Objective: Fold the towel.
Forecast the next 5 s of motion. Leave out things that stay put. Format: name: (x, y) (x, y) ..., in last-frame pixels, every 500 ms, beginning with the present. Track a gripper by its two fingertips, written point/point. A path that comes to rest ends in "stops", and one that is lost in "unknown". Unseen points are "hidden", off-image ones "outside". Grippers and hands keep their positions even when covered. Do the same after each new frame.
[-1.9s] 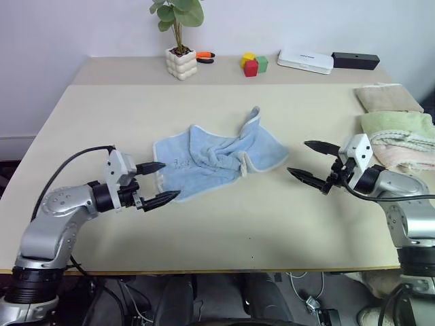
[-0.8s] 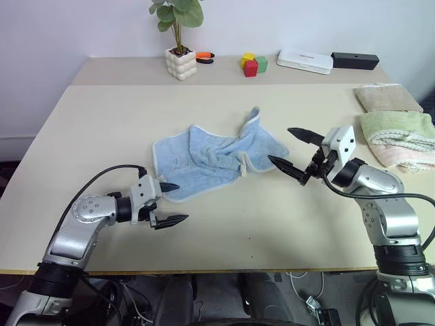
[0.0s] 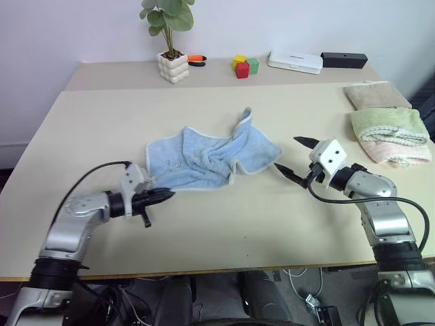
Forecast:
light blue towel: (211, 156) (211, 156) (205, 152) (207, 149) (205, 150) (188, 63) (207, 121) (215, 159) (217, 164) (217, 167) (215, 171)
left gripper: (171, 190)/(175, 193) (150, 173)/(153, 175) (137, 151)/(140, 153) (133, 143)/(136, 145) (135, 135)/(138, 137) (96, 32)/(99, 35) (124, 113)/(127, 116) (136, 171)/(139, 176) (137, 175)/(141, 180) (138, 171)/(141, 175) (138, 166)/(142, 170)
right gripper: (293, 138)/(274, 163) (277, 147)/(268, 177) (266, 139)/(260, 161) (275, 146)/(274, 156) (286, 146)/(286, 150) (293, 31)/(293, 35) (289, 128)/(290, 132) (296, 176)/(298, 190) (300, 183)/(304, 193) (301, 181)/(303, 186) (300, 173)/(301, 177)

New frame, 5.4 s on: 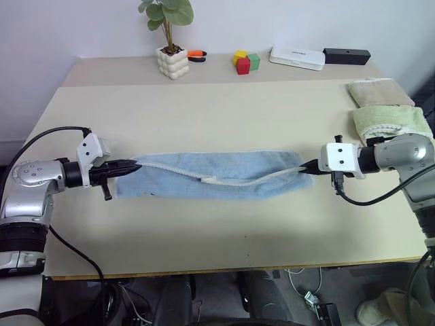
left gripper: (139, 162)/(142, 166) (137, 160)/(140, 163) (132, 149)/(142, 158) (125, 134)/(145, 151) (153, 145)/(163, 153) (166, 156)/(168, 158) (150, 139)/(164, 147) (147, 135)/(165, 149) (151, 140)/(168, 158) (154, 143)/(169, 164) (154, 143)/(170, 164)
right gripper: (299, 166)/(298, 170) (294, 160)/(295, 164) (293, 146)/(291, 160) (295, 131)/(287, 157) (278, 143)/(274, 156) (275, 153)/(273, 155) (309, 160)/(291, 157) (317, 163)/(299, 160) (309, 165)/(299, 164) (306, 166)/(302, 168) (269, 171)/(267, 175)

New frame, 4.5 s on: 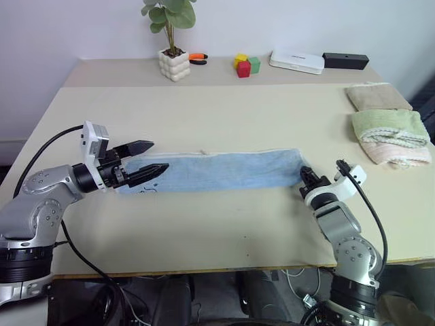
light blue towel: (213, 171) (210, 173) (208, 174) (205, 175) (204, 175) (204, 175) (206, 175) (209, 175) (216, 173) (225, 170) (239, 167)
left gripper: (154, 143)/(169, 164) (154, 143)/(170, 164) (153, 144)/(170, 164) (153, 144)/(171, 164) (160, 151)/(176, 171) (168, 161)/(184, 179) (169, 171)/(173, 177) (151, 180)/(153, 185) (167, 168)/(168, 173) (192, 152)/(193, 156) (237, 156)/(241, 161)
right gripper: (306, 166)/(302, 168) (269, 171)/(267, 175) (233, 177)/(232, 181) (214, 166)/(204, 185) (225, 149)/(217, 162) (231, 158)/(226, 162) (249, 136)/(232, 156) (259, 132)/(245, 162) (276, 136)/(263, 167) (297, 140)/(282, 169) (313, 140)/(296, 169)

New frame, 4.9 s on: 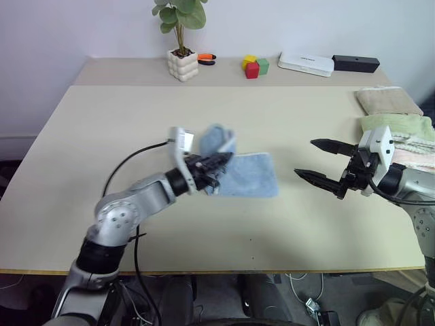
light blue towel: (237, 167) (246, 169) (251, 171) (249, 172) (248, 173) (244, 174) (243, 173) (240, 173) (246, 171) (299, 174) (352, 177)
left gripper: (232, 152)/(232, 156) (259, 170)/(273, 183) (274, 180)/(292, 196) (258, 165)/(269, 174) (243, 149)/(246, 151) (221, 151)/(237, 157) (194, 142)/(213, 156) (177, 138)/(194, 156) (175, 133)/(193, 152) (194, 131)/(209, 150) (212, 129)/(226, 149)
right gripper: (310, 141)/(294, 170) (324, 136)/(305, 163) (323, 132)/(302, 157) (291, 143)/(279, 157) (258, 155)/(255, 157) (280, 154)/(261, 160) (282, 154)/(258, 159) (260, 165)/(250, 168) (256, 171)/(257, 173) (308, 178)/(308, 181) (360, 185)/(358, 190)

